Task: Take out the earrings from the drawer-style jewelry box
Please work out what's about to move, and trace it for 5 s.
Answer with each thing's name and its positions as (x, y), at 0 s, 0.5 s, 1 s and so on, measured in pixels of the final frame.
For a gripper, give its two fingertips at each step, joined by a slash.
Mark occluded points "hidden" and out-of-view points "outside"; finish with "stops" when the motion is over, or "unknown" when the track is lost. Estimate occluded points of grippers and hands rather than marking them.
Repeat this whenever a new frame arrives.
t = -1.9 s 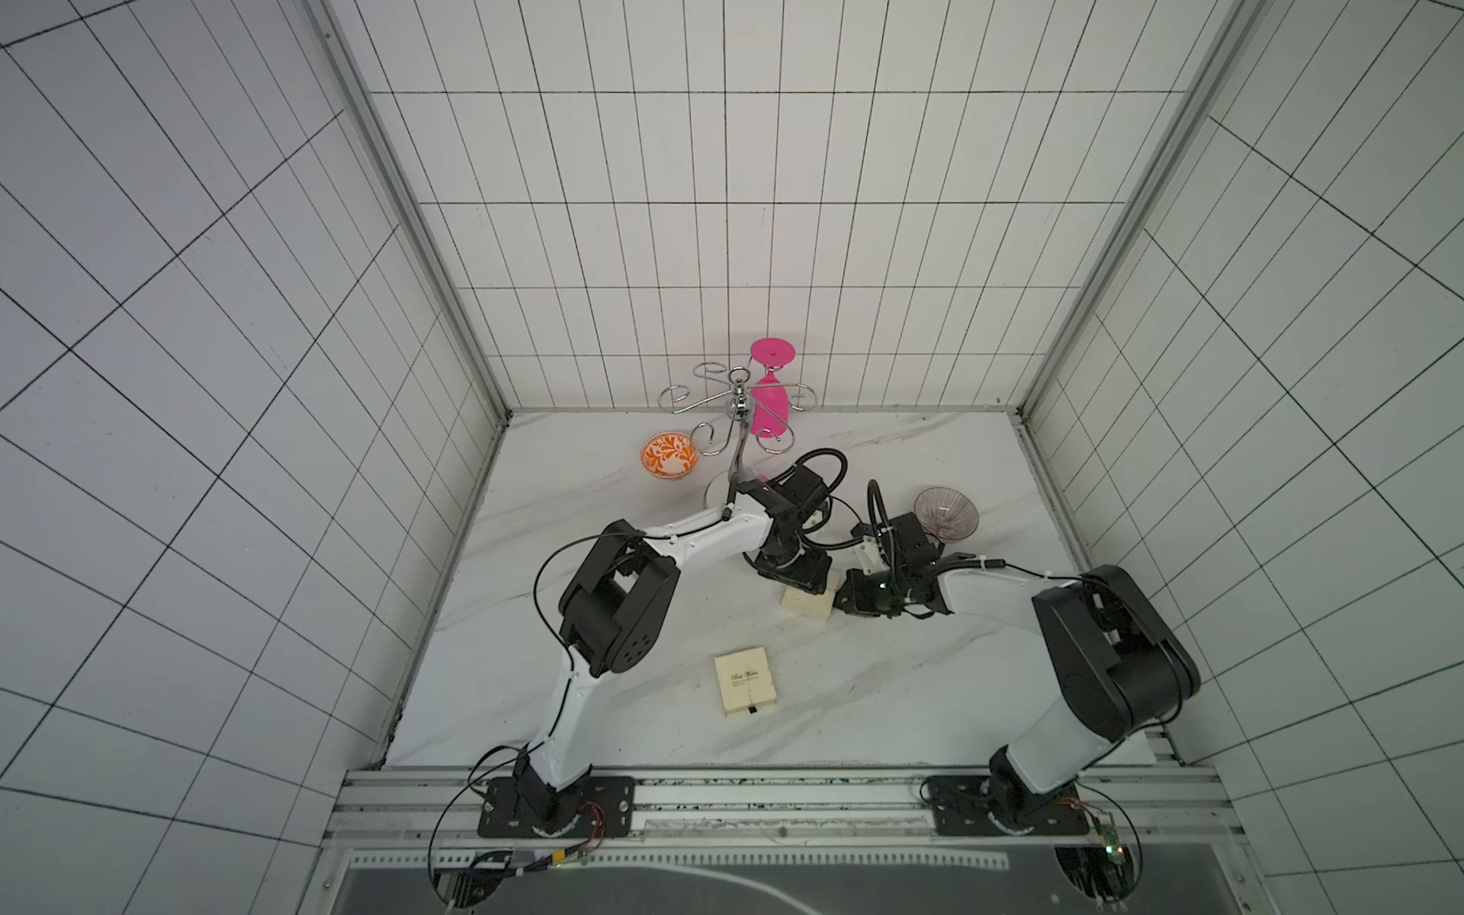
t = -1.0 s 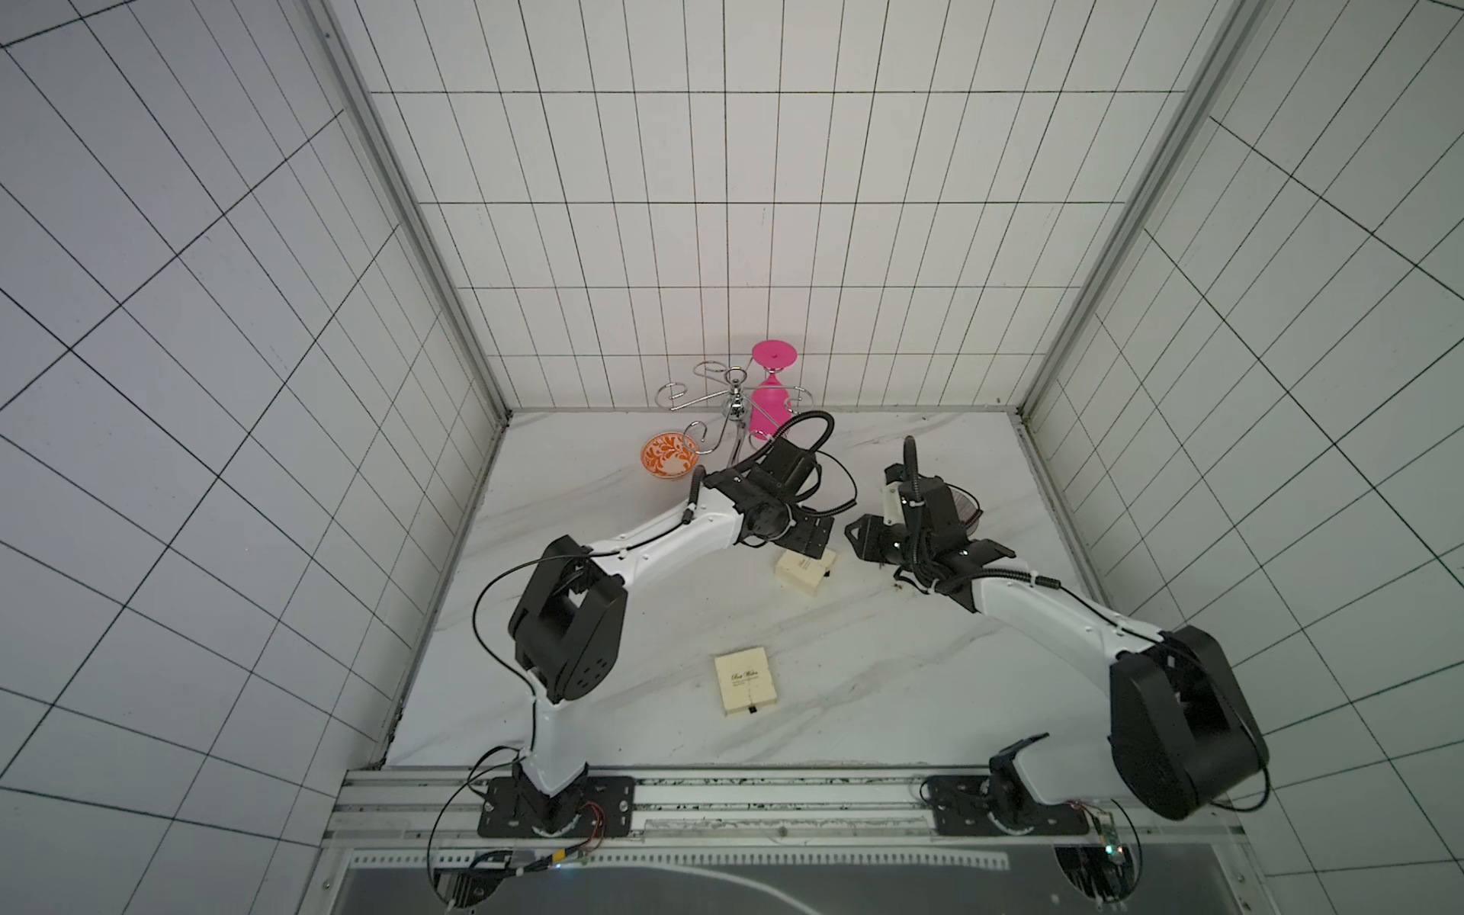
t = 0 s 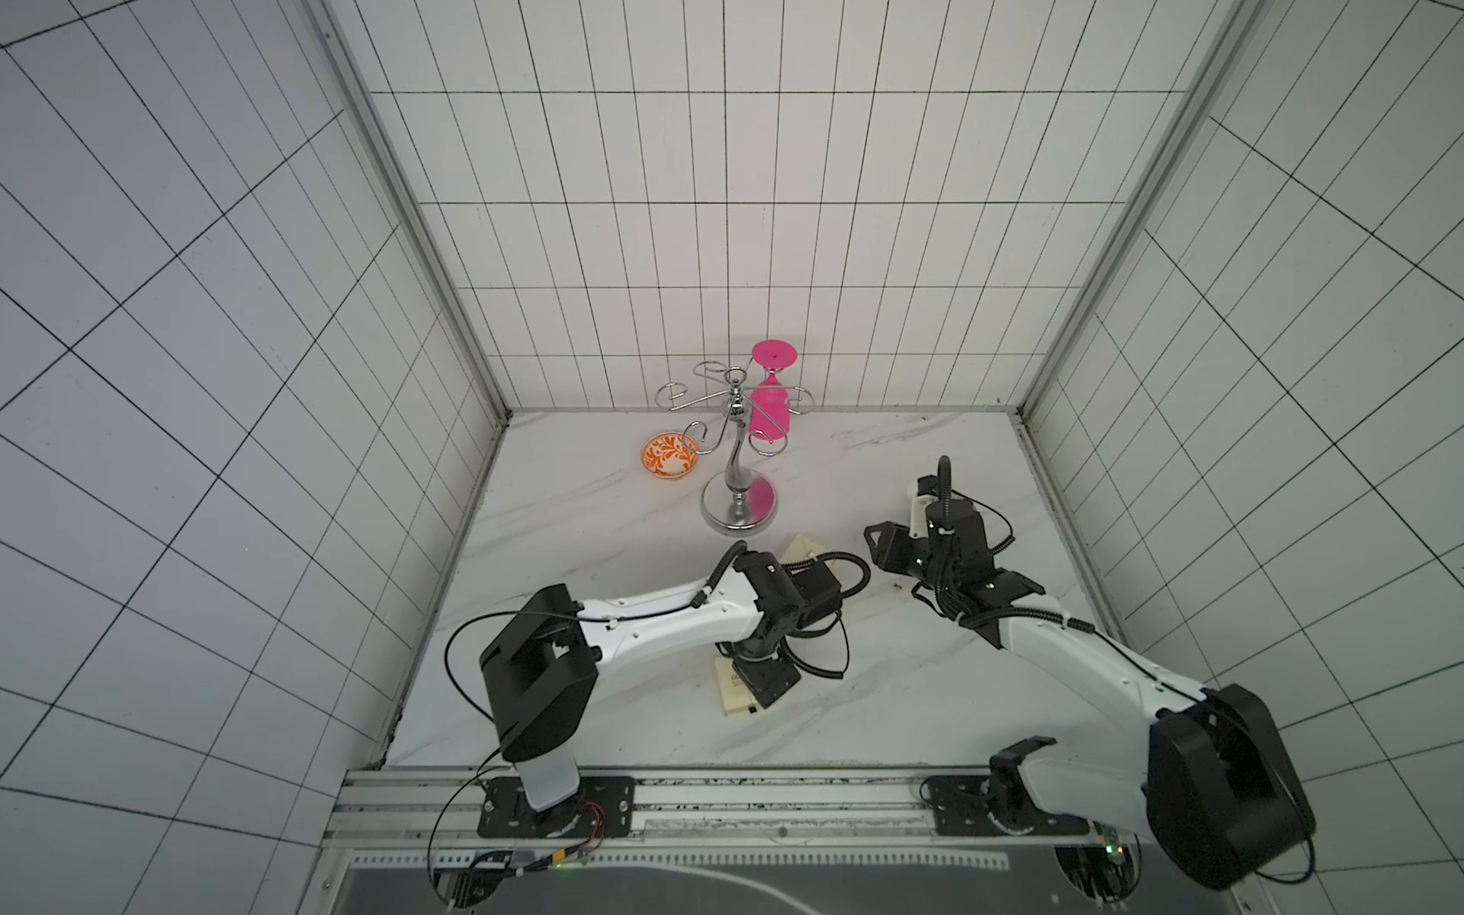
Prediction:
cream drawer-style jewelry box: (746, 679) (746, 679) (746, 669) (746, 627) stops
left gripper: (734, 675)/(766, 705) (734, 688)/(764, 717) (751, 663)/(783, 690) (727, 606)/(776, 624) (722, 600)/(774, 620) (714, 598)/(768, 612) (710, 598)/(763, 604) (706, 601)/(758, 599) stops
right gripper: (865, 531)/(869, 540) (863, 535)/(867, 544) (864, 535)/(869, 544) (869, 540)/(874, 549) (869, 542)/(874, 551) (859, 552)/(862, 560) (820, 587)/(822, 593) (788, 624)/(791, 631) (770, 622)/(774, 630) stops

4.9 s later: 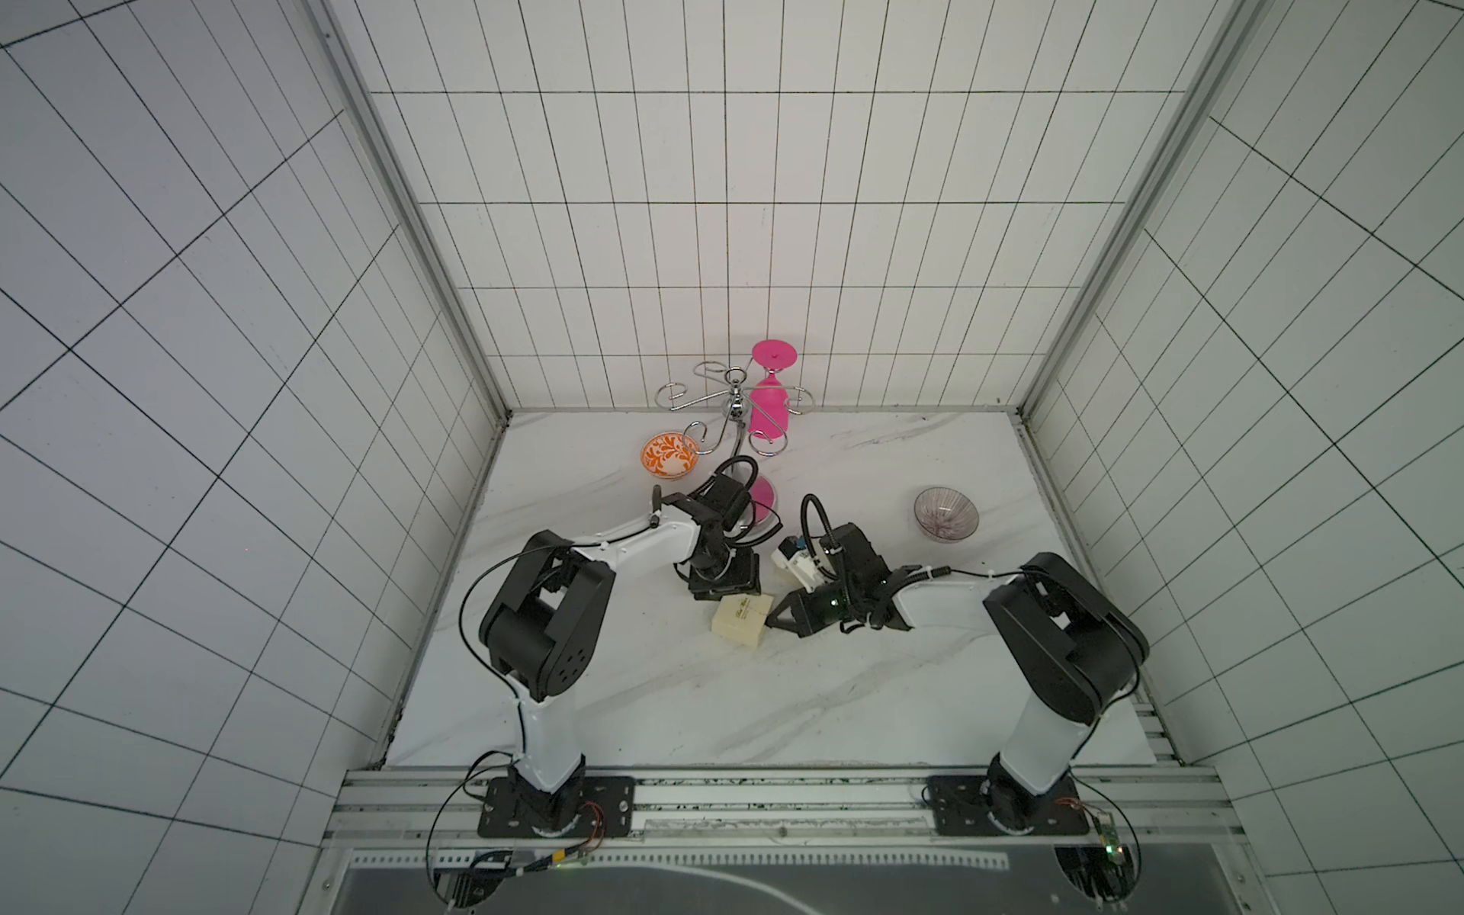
cream drawer-style jewelry box: (741, 620) (752, 618) (757, 618) (760, 620) (764, 622) (766, 620) (767, 620) (771, 620) stops
right gripper: (766, 620)/(769, 624) (775, 608)/(778, 613) (782, 591)/(786, 597) (786, 584)/(789, 591) (787, 596)/(789, 600) (789, 606)/(791, 611) (790, 606)/(792, 611) (799, 604)/(801, 609) (808, 606)/(810, 611) (817, 608)/(819, 613) (821, 608)/(823, 613)

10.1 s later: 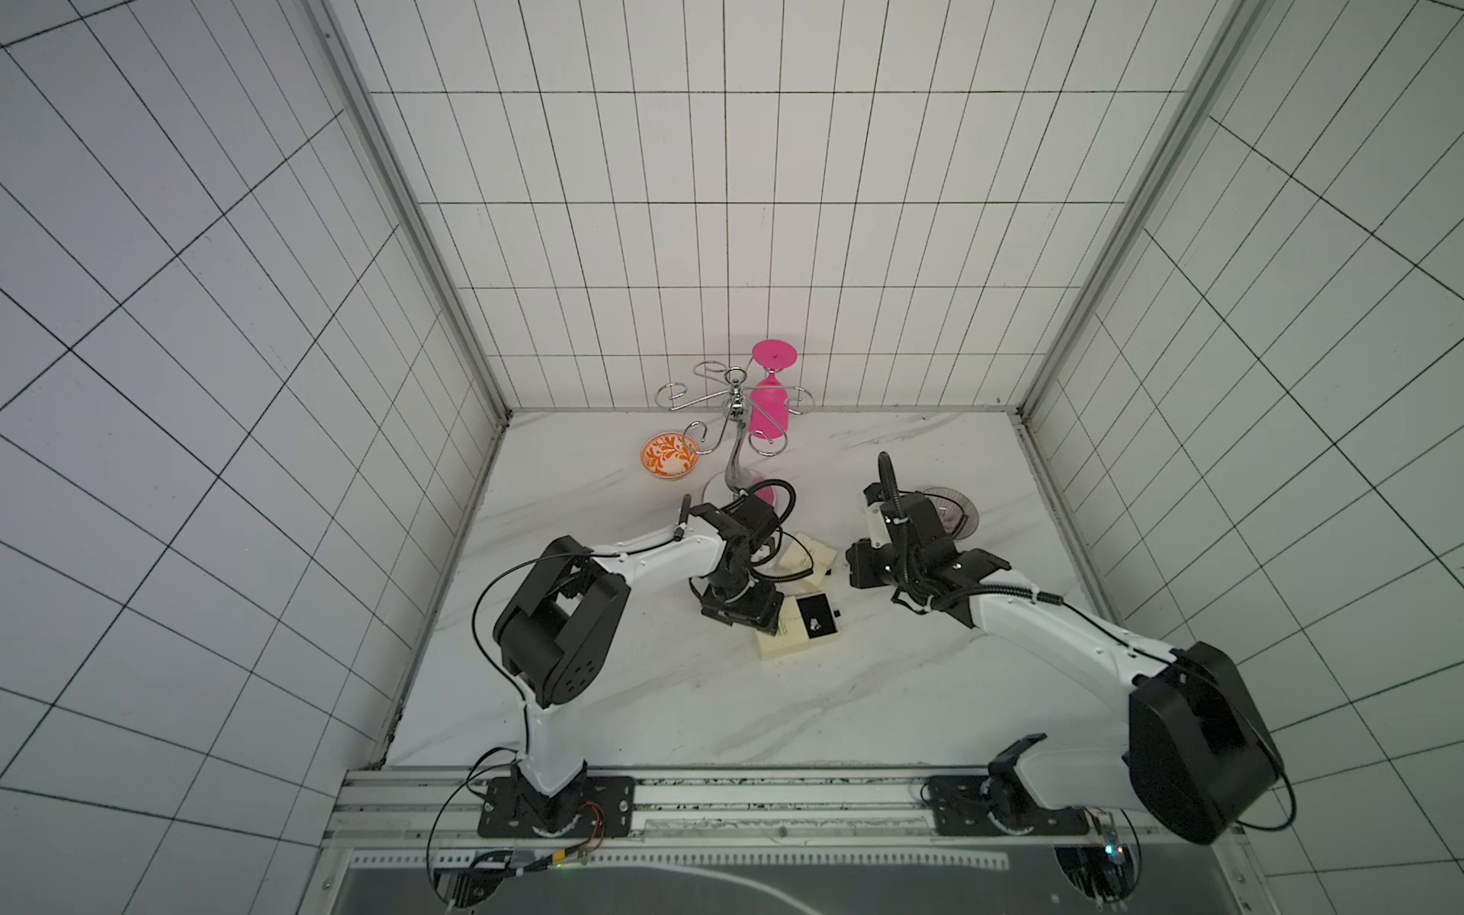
small silver earring: (814, 622) (814, 622) (814, 622) hidden hidden hidden (819, 622) (856, 602) (865, 592) (867, 590) hidden
right gripper: (851, 581)/(856, 583) (869, 592)/(874, 595) (876, 583)/(881, 588) (852, 596)/(858, 602) (829, 609)/(835, 616) (811, 620)/(817, 626) (816, 620)/(821, 625) (853, 599)/(858, 602) (863, 590)/(867, 594) (865, 586)/(869, 592) (851, 596)/(856, 603)

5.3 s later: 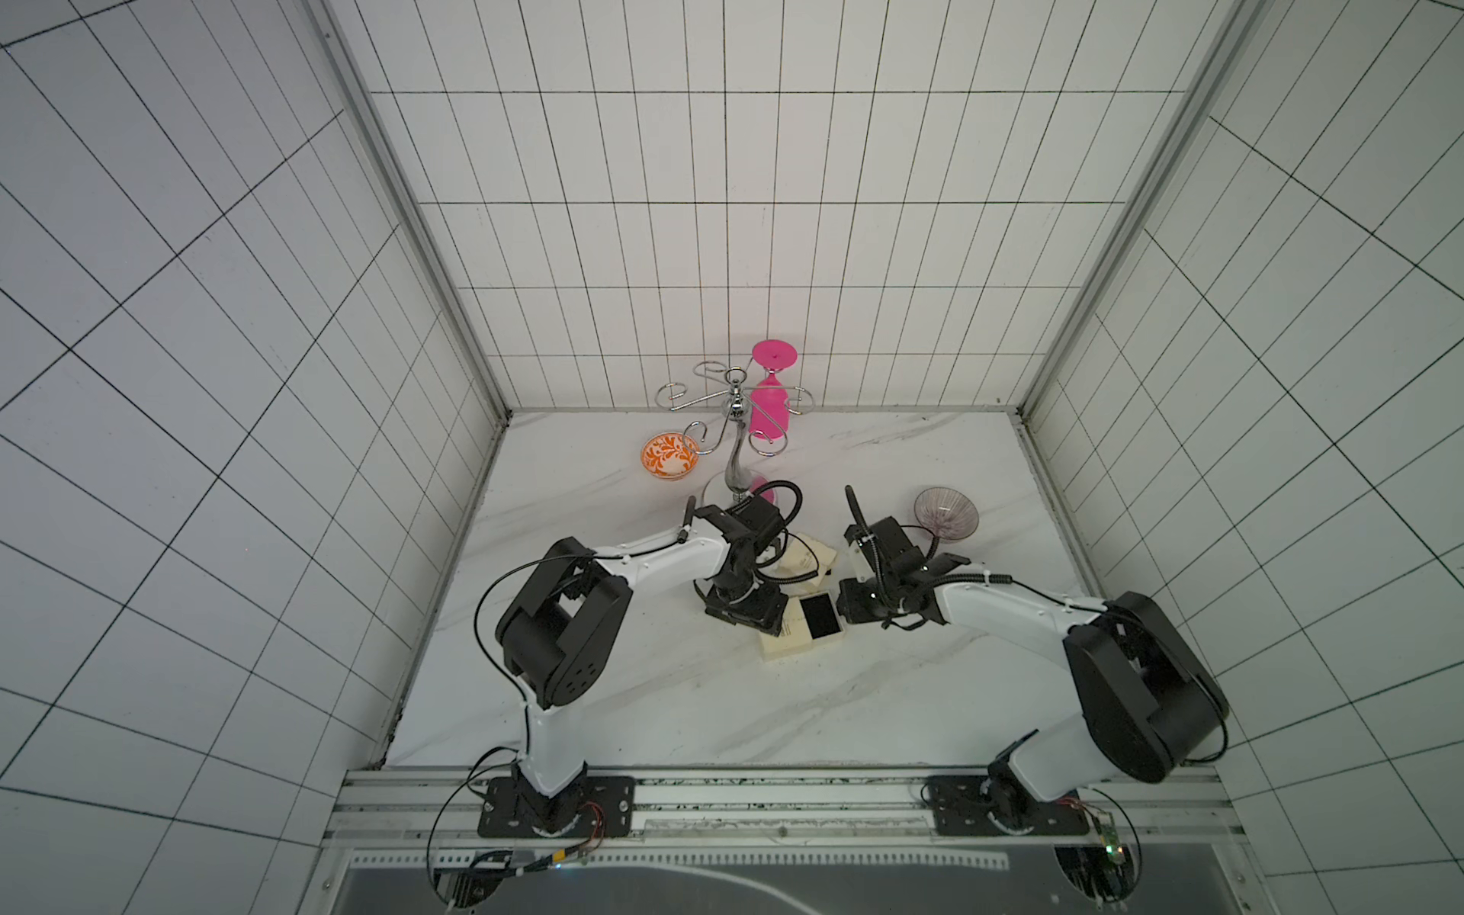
left gripper: (723, 618)/(778, 634) (723, 618)/(778, 634) (727, 614)/(782, 632) (740, 595)/(787, 610) (693, 583)/(731, 594) (605, 579)/(634, 585) (517, 574)/(538, 576) (524, 553)/(553, 550) (535, 528)/(574, 522) (543, 524)/(593, 518) (550, 519)/(612, 514)
right gripper: (837, 606)/(842, 613) (819, 615)/(823, 622) (817, 610)/(822, 616) (865, 570)/(872, 577) (902, 551)/(916, 558) (924, 550)/(947, 557) (945, 549)/(979, 556) stops

